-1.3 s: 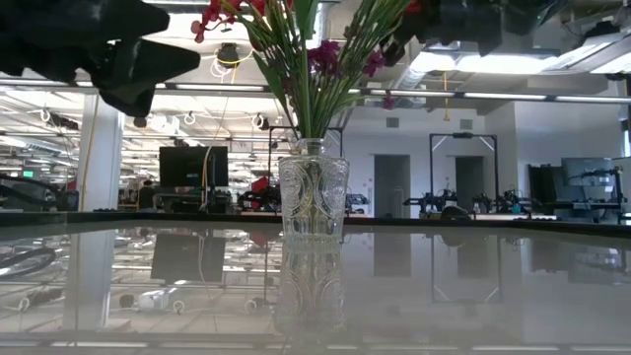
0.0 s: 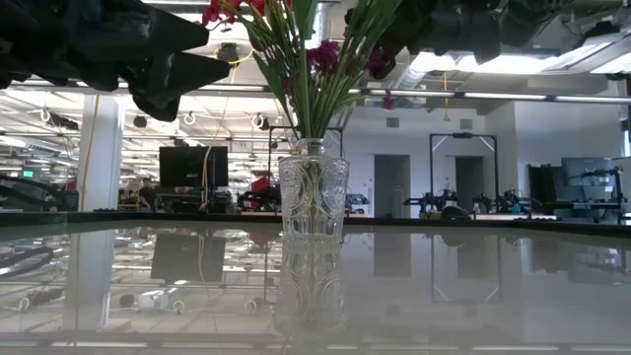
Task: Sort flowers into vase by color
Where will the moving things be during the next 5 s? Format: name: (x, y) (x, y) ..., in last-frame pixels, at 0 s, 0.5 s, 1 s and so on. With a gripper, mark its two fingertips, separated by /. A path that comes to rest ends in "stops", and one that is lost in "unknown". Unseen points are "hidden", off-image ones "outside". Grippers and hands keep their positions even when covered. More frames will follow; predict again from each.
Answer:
clear patterned glass vase: (314, 192) (295, 191) (296, 191) (301, 190) (309, 190) (325, 192) (329, 193) stops
robot's left gripper: (228, 67)/(208, 40) (227, 67)/(207, 40) (232, 113)/(219, 95) (241, 145)/(239, 136) (277, 172)/(282, 172) (291, 167)/(299, 165) (290, 172)/(297, 171) (290, 172)/(298, 170) (290, 160)/(295, 157) (235, 70)/(227, 57) (181, 87)/(167, 76)
robot's right gripper: (348, 14)/(348, 14) (334, 40)/(334, 41) (329, 44)/(329, 44) (328, 38)/(327, 39) (328, 36)/(327, 37) (331, 49)/(331, 50) (324, 92)/(323, 93) (335, 84)/(327, 101) (407, 30)/(393, 57) (496, 14)/(476, 46) (491, 80)/(475, 103)

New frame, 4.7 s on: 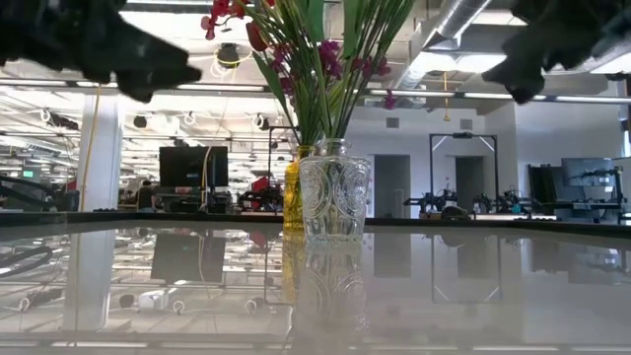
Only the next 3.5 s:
robot's left gripper: (202, 70)/(190, 56) (181, 98)/(167, 90) (163, 111)/(151, 104) (147, 118)/(136, 107) (146, 120)/(133, 112) stops
robot's right gripper: (506, 45)/(486, 73) (483, 109)/(473, 128) (469, 128)/(466, 141) (478, 162)/(477, 164) stops

